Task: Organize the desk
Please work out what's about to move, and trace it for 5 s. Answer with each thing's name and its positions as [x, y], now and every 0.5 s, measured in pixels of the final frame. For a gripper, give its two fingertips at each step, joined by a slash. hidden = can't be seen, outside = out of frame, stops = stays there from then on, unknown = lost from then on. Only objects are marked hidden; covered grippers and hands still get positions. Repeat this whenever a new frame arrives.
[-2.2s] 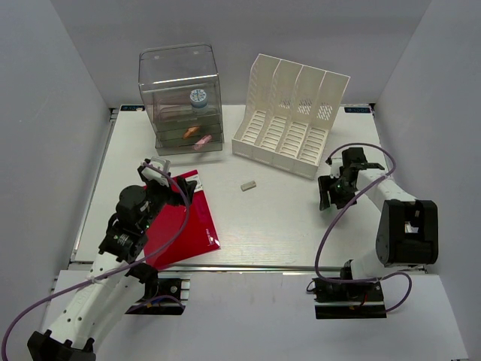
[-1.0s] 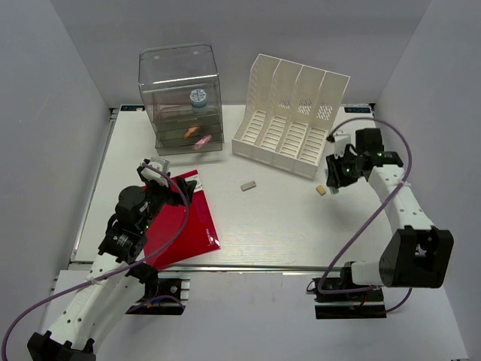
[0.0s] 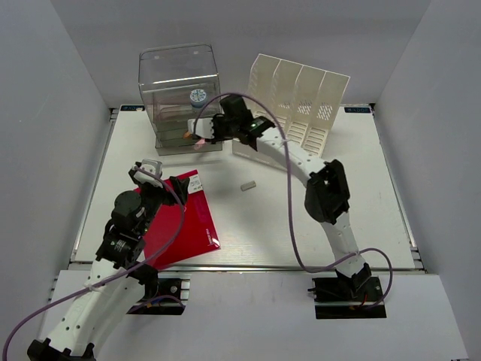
green highlighter: hidden hidden hidden [201, 133] hidden [201, 117] [201, 117] [201, 117] hidden [201, 117] [201, 117]
orange highlighter: [191, 132] hidden hidden [191, 132] [191, 126] [191, 119] [191, 116] [191, 116] hidden [191, 116] [191, 116]
pink highlighter: [202, 141] hidden hidden hidden hidden [201, 129] [201, 129] [201, 129] hidden [201, 129] [201, 129]
smoky clear drawer: [189, 136] [189, 136] [189, 136] [189, 136] [188, 129] [187, 119] [186, 115] stops
robot's left gripper: [162, 171]/[188, 177] [161, 171]/[186, 176] [160, 171]/[185, 176] [159, 170]/[184, 175] [159, 170]/[184, 175] [158, 170]/[183, 175] [157, 170]/[182, 175] [157, 171]/[182, 176] [169, 175]/[191, 179] [196, 180]/[199, 179] [188, 166]/[195, 156]
robot's right gripper: [213, 132]/[213, 126] [198, 136]/[198, 124] [194, 135]/[194, 135] [200, 152]/[200, 152] [204, 146]/[204, 146] [201, 140]/[201, 140] [202, 136]/[202, 136] [208, 152]/[208, 151] [233, 125]/[239, 112] [276, 184]/[284, 173] [294, 182]/[294, 182]

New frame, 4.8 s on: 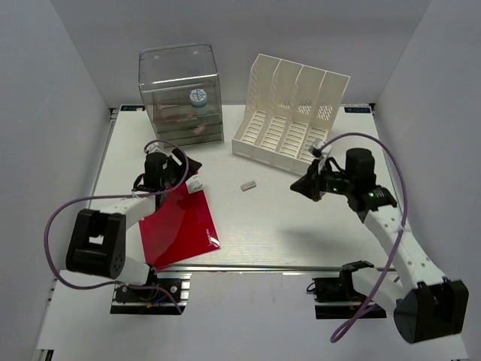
smoky clear drawer: [189, 126] [189, 126] [189, 126] [189, 126] [189, 126] [189, 135] [190, 145] stops
robot's left gripper: [188, 174]/[200, 164] [190, 159]/[193, 153] [187, 145]/[189, 139] [184, 141]/[185, 137] [183, 139]/[183, 138] [183, 146]/[183, 146] [185, 162]/[185, 152] [193, 128]/[195, 127] [239, 162]/[249, 168] [250, 182]/[259, 195] [252, 177]/[259, 187]
robot's right gripper: [289, 186]/[290, 186] [295, 182]/[295, 182] [295, 181]/[295, 181] [295, 181]/[295, 181] [295, 181]/[295, 181] [296, 180]/[296, 180] [294, 184]/[297, 179] [296, 183]/[296, 183] [298, 186]/[309, 177] [303, 184]/[313, 178] [305, 183]/[314, 177]

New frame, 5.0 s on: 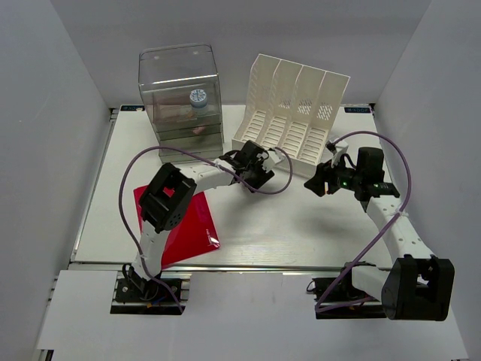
robot's left gripper: [252, 176]/[260, 187] [249, 181]/[254, 188] [235, 175]/[239, 178] [195, 143]/[199, 141] [180, 140]/[181, 135] [177, 136]/[177, 126] [204, 157]/[211, 152] [200, 167]/[210, 169] [198, 165]/[208, 168] [196, 165]/[207, 167] [186, 159]/[198, 161]
robot's right gripper: [305, 184]/[314, 177] [305, 183]/[314, 177] [308, 181]/[316, 176] [310, 180]/[314, 177] [310, 180]/[314, 177] [310, 180]/[316, 176] [317, 178]/[326, 174] [322, 190]/[331, 187] [316, 196]/[327, 191] [318, 190]/[321, 188] [300, 195]/[302, 192]

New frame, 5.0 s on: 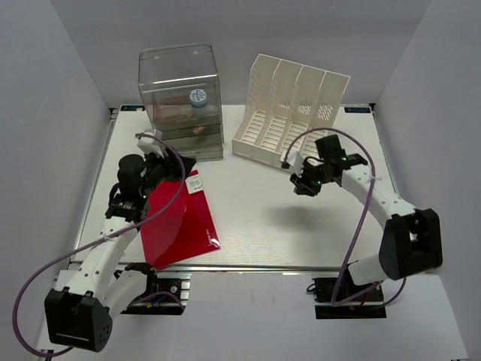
smoky clear drawer: [190, 145] [190, 145] [190, 145] [190, 145] [190, 145] [190, 145] [190, 142] [189, 132] [189, 126] stops
robot's left gripper: [182, 158]/[194, 159] [154, 162]/[165, 159] [148, 160]/[158, 157] [148, 160]/[158, 157] [148, 160]/[158, 157] [148, 160]/[157, 157] [148, 160]/[157, 157] [148, 160]/[157, 157] [149, 161]/[157, 158] [145, 163]/[164, 157] [152, 181]/[174, 171]
robot's right gripper: [296, 192]/[297, 188] [231, 138]/[232, 134] [194, 147]/[194, 143] [199, 146]/[201, 133] [198, 154]/[198, 154] [202, 156]/[202, 156] [204, 154]/[204, 154] [203, 147]/[203, 147] [204, 144]/[204, 144] [210, 152]/[211, 144] [220, 168]/[226, 150]

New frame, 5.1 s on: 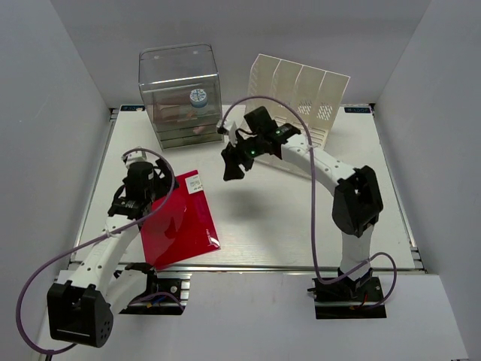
red folder: [177, 220] [177, 220] [177, 220] [177, 220] [178, 220] [175, 220] [178, 218] [194, 210] [207, 189] [243, 143] [290, 107]
robot's left gripper: [153, 189]/[174, 178] [145, 207]/[166, 194] [135, 220]/[155, 205] [143, 225]/[160, 210] [145, 218]/[162, 206] [147, 208]/[163, 197] [152, 204]/[167, 192] [162, 204]/[176, 193] [169, 200]/[185, 189] [175, 195]/[189, 189] [177, 196]/[190, 190]
robot's right gripper: [223, 179]/[228, 168] [218, 197]/[228, 189] [202, 203]/[213, 197] [196, 206]/[205, 202] [199, 204]/[205, 202] [203, 214]/[206, 213] [199, 205]/[204, 203] [207, 199]/[208, 199] [217, 179]/[218, 178] [256, 148]/[258, 147] [308, 110]/[310, 109]

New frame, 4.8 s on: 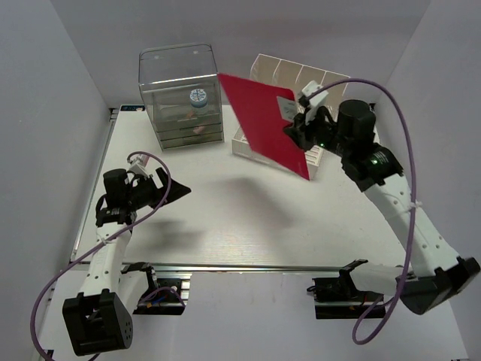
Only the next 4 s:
red folder: [268, 123] [319, 87] [325, 81] [317, 85] [309, 89] [302, 96] [301, 106] stops
robot's right gripper: [283, 128]/[285, 126] [325, 102]/[328, 102] [328, 94]/[330, 94] [333, 84]/[336, 85] [309, 101]/[311, 101] [302, 108]/[304, 108] [288, 117]/[308, 118] [280, 146]/[280, 146] [287, 203]/[304, 188]

